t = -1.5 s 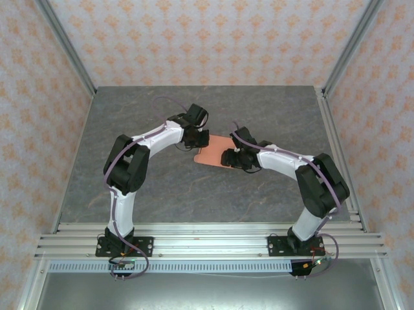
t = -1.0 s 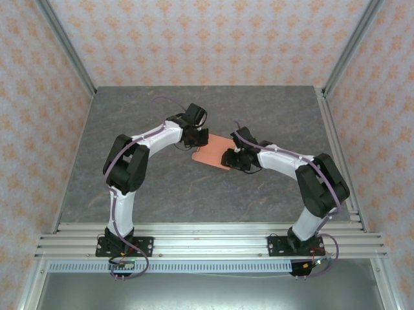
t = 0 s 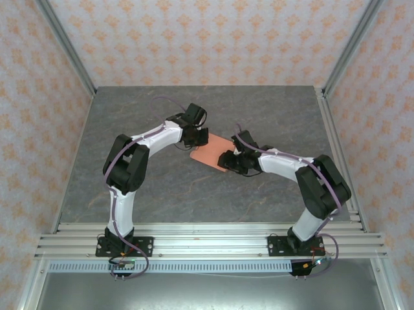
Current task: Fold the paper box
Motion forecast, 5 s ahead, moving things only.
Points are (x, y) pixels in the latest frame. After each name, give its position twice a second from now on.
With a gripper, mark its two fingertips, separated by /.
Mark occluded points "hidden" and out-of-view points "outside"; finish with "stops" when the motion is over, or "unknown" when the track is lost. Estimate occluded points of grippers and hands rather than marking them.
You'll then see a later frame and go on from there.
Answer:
robot's left gripper: (204, 142)/(204, 142) (204, 142)/(204, 142) (204, 142)/(204, 142) (204, 142)/(204, 142) (205, 143)/(205, 143) (205, 143)/(205, 143) (205, 143)/(205, 143) (205, 143)/(205, 143) (203, 143)/(207, 143) (192, 149)/(206, 149) (192, 158)/(205, 158)

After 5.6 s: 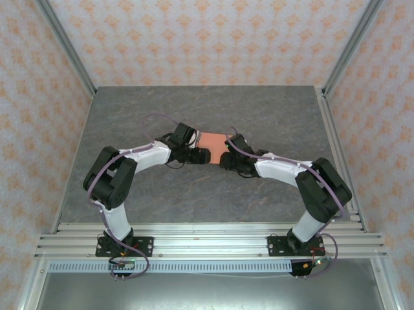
salmon paper box: (215, 149) (215, 148) (216, 147) (216, 147) (217, 144) (217, 142) (218, 140) (219, 141) (219, 148) (215, 153) (214, 154)
robot's left gripper: (193, 158)/(208, 158) (197, 158)/(206, 158) (195, 156)/(206, 156) (197, 156)/(206, 156) (198, 152)/(206, 152) (196, 146)/(207, 146) (206, 117)/(219, 117) (210, 122)/(219, 123) (205, 132)/(211, 132) (199, 138)/(203, 138) (198, 138)/(204, 138)
robot's right gripper: (224, 161)/(231, 163) (224, 162)/(232, 163) (224, 161)/(231, 162) (224, 161)/(232, 162) (224, 161)/(232, 162) (227, 156)/(235, 158) (227, 153)/(236, 155) (229, 152)/(239, 155) (231, 153)/(241, 157) (230, 157)/(240, 160) (229, 158)/(238, 161)

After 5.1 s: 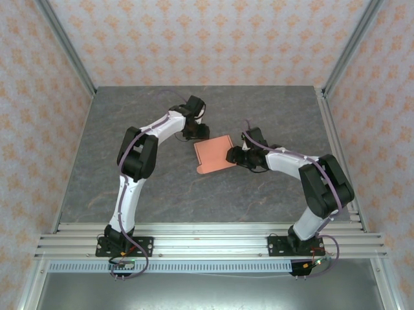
robot's left gripper: (196, 137)/(205, 137) (192, 129)/(202, 129) (198, 141)/(202, 141) (198, 141)/(202, 141) (197, 142)/(201, 142) (196, 144)/(199, 144) (194, 137)/(202, 137) (204, 142)/(209, 143) stops
robot's right gripper: (229, 158)/(238, 160) (228, 157)/(237, 160) (229, 157)/(235, 160) (229, 157)/(235, 159) (231, 156)/(238, 158) (232, 157)/(240, 160) (234, 161)/(243, 164) (230, 164)/(237, 169) (226, 168)/(230, 170) (224, 166)/(230, 169) (240, 155)/(249, 157)

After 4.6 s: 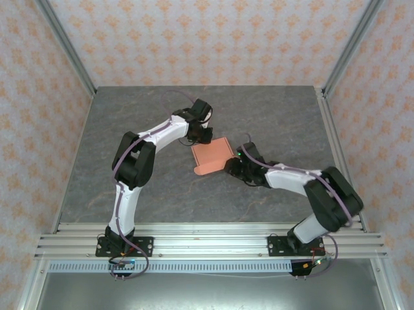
salmon paper box: (213, 156) (213, 154) (211, 150) (211, 150) (217, 164) (219, 167) (219, 167) (219, 167) (217, 163) (215, 151) (214, 140)
robot's left gripper: (205, 140)/(207, 140) (205, 140)/(207, 140) (204, 139)/(206, 139) (203, 142)/(205, 142) (199, 134)/(201, 135) (191, 144)/(194, 145) (189, 168)/(204, 177) (202, 179)/(213, 194) (207, 175)/(212, 181) (209, 163)/(210, 164) (202, 144)/(202, 144)
robot's right gripper: (227, 167)/(234, 170) (236, 156)/(246, 158) (229, 152)/(241, 152) (232, 146)/(244, 145) (233, 129)/(242, 125) (245, 149)/(255, 148) (249, 165)/(262, 164) (240, 154)/(250, 156) (233, 157)/(243, 159) (233, 144)/(243, 147) (236, 119)/(247, 119)

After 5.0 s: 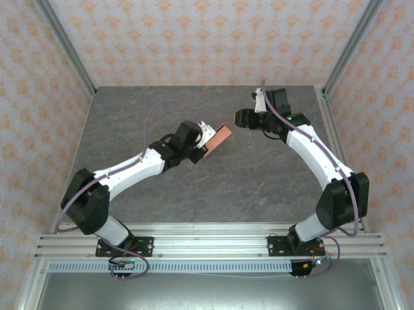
robot's left gripper: (201, 144)/(201, 144) (205, 134)/(205, 134) (206, 136)/(206, 136) (206, 136)/(206, 136) (206, 135)/(206, 135) (206, 134)/(206, 134) (206, 134)/(206, 134) (206, 134)/(206, 134) (206, 134)/(206, 134) (204, 136)/(204, 136) (205, 132)/(205, 132)
robot's right gripper: (236, 119)/(248, 120) (231, 120)/(238, 116) (232, 127)/(239, 123) (234, 131)/(239, 128) (236, 134)/(241, 132) (235, 131)/(240, 129) (235, 129)/(240, 127) (236, 129)/(238, 128) (234, 130)/(238, 128) (237, 130)/(242, 128) (236, 130)/(242, 127)

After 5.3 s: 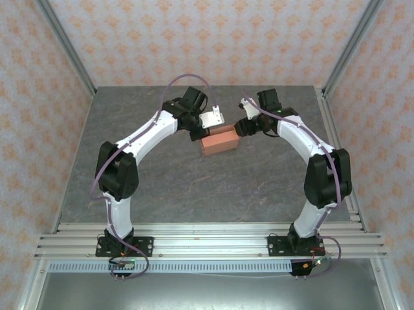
robot's left gripper: (207, 131)/(207, 131) (207, 131)/(207, 131) (208, 130)/(208, 130) (207, 131)/(207, 131) (206, 130)/(206, 130) (207, 130)/(207, 130) (207, 129)/(207, 129) (207, 129)/(207, 129) (205, 130)/(205, 130) (206, 130)/(206, 131) (197, 121)/(203, 129)
robot's right gripper: (237, 129)/(244, 125) (236, 127)/(242, 124) (236, 129)/(240, 126) (236, 128)/(238, 127) (237, 127)/(237, 127) (236, 127)/(236, 127) (237, 128)/(237, 128) (236, 126)/(237, 126) (234, 126)/(235, 126) (236, 132)/(237, 132) (236, 130)/(237, 130)

